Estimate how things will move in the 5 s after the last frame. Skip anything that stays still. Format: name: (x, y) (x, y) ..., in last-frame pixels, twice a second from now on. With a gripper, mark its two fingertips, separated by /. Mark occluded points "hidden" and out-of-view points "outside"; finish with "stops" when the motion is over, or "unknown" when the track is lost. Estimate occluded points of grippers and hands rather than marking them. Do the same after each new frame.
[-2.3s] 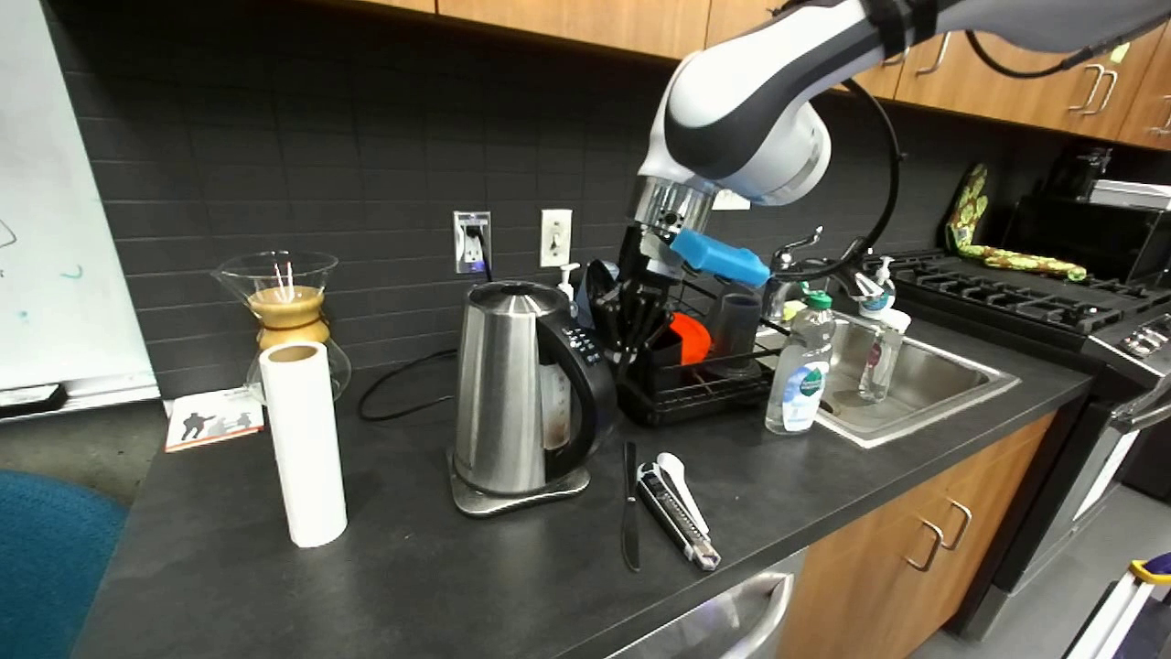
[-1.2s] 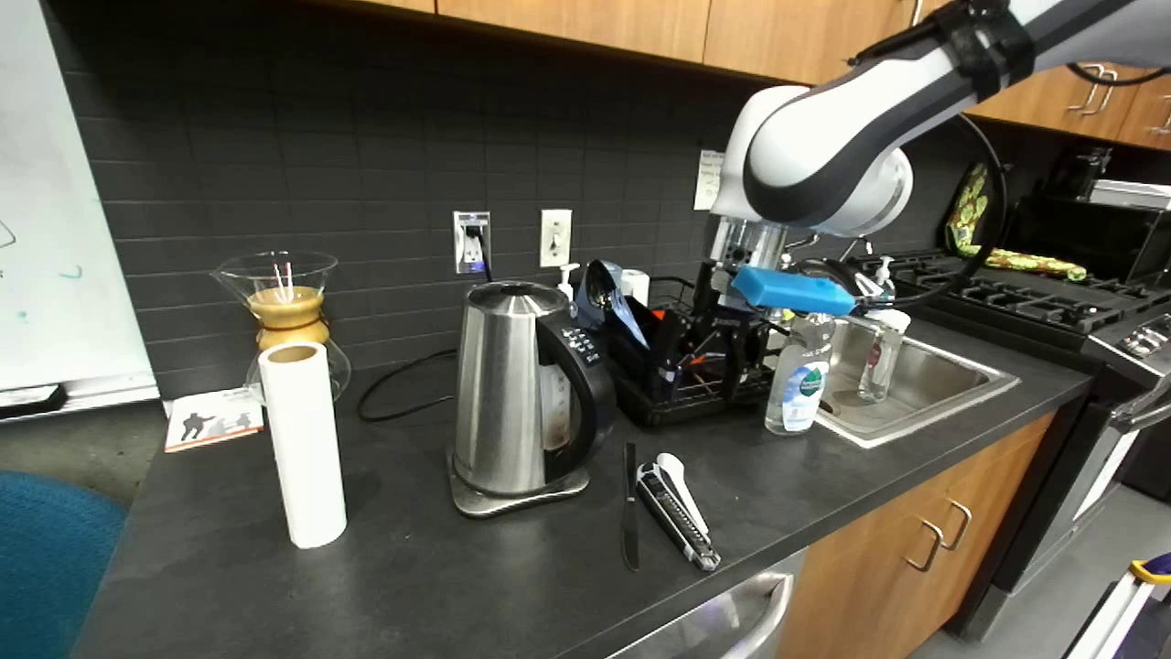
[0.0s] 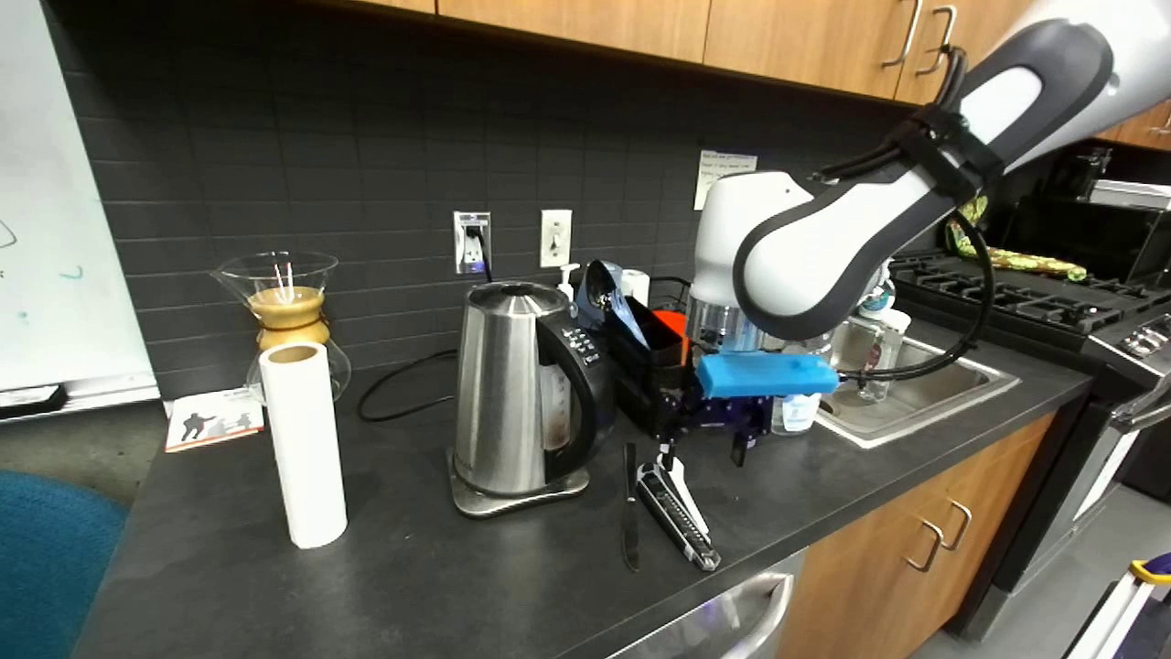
gripper: (733, 464)/(670, 469) (728, 481)/(663, 485) (722, 484)/(657, 482) (738, 487)/(672, 486) (752, 488)/(686, 487) (757, 479)/(693, 480) (752, 471)/(689, 474) (744, 476)/(682, 482) (740, 483)/(677, 490) (734, 490)/(679, 496) (705, 492)/(688, 493)

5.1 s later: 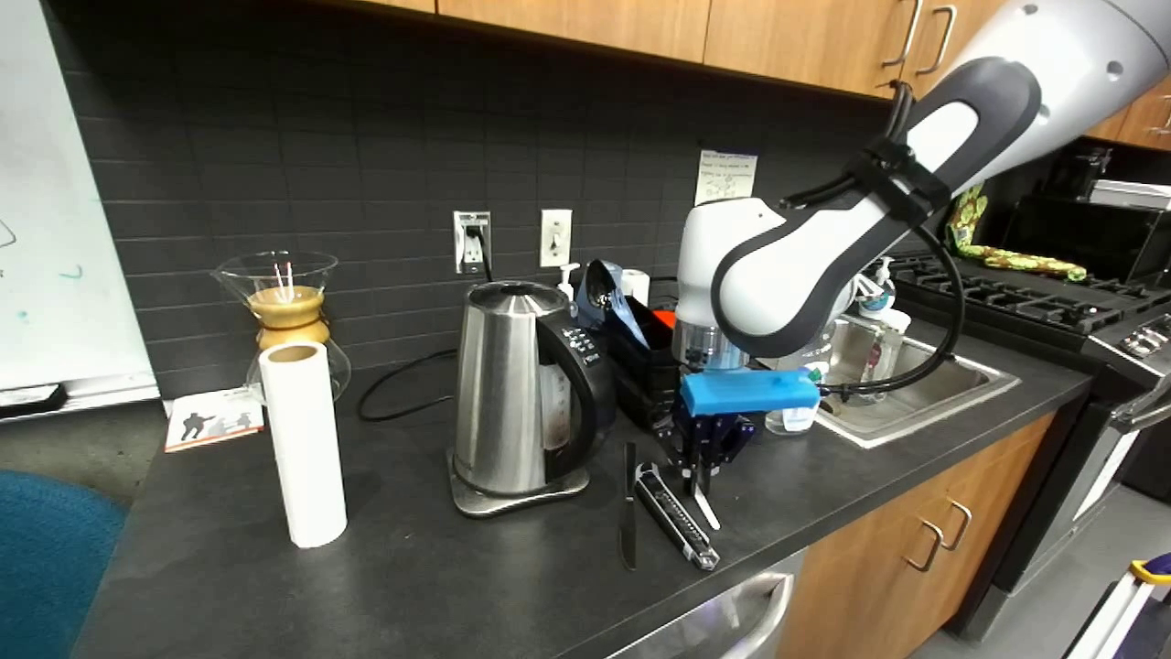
white plastic spoon: (695, 489) (700, 479) (709, 456) (711, 413) (707, 361) (694, 317) (672, 282) (653, 265) (635, 269) (629, 277) (623, 287)
gripper: (701, 492)/(691, 493) (704, 486)/(695, 487) (718, 461)/(709, 461) (726, 421)/(717, 422) (725, 364)/(717, 365) (702, 320)/(694, 321) (684, 286)/(677, 287) (657, 269)/(651, 271) (641, 278)/(635, 279) (636, 285)/(630, 286) (630, 293)/(624, 295)

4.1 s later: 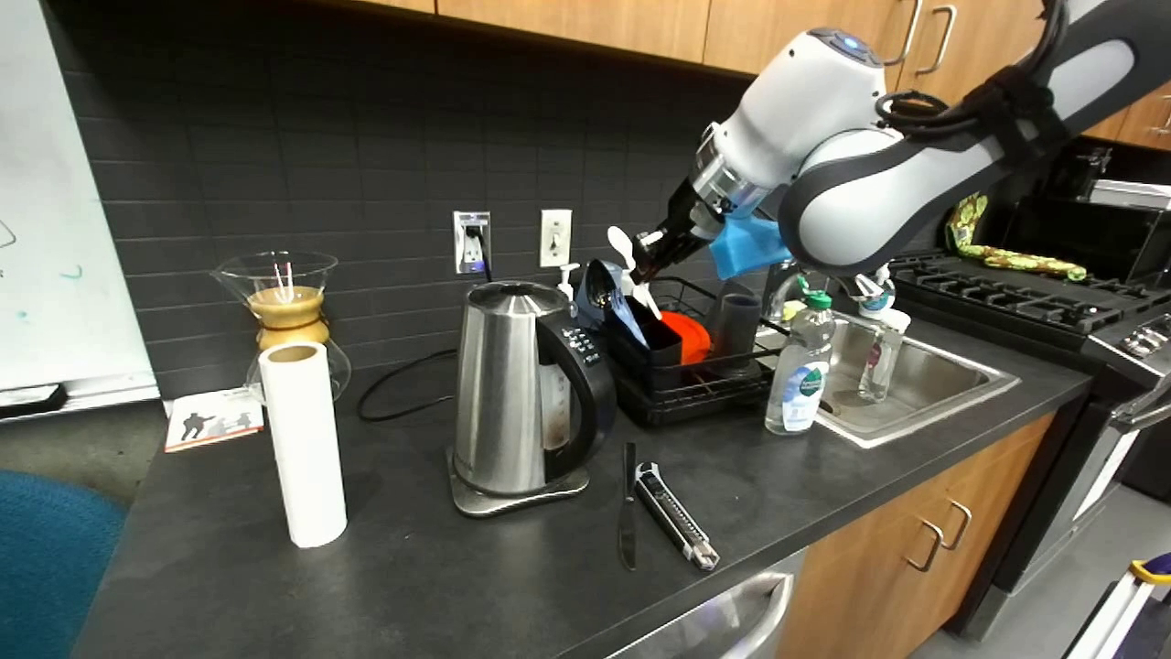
white plastic spoon: (633, 269) (628, 279) (623, 288) (624, 301) (632, 307) (639, 316) stops
gripper: (640, 278)/(634, 280) (635, 286)/(629, 288) (630, 294)/(624, 296) (630, 298)/(622, 301) (629, 298)/(627, 299) (634, 294)/(629, 296) (637, 296)/(625, 299) (644, 284)/(644, 284) (658, 305)/(657, 305) (717, 327)/(702, 330) (779, 339)/(741, 352)

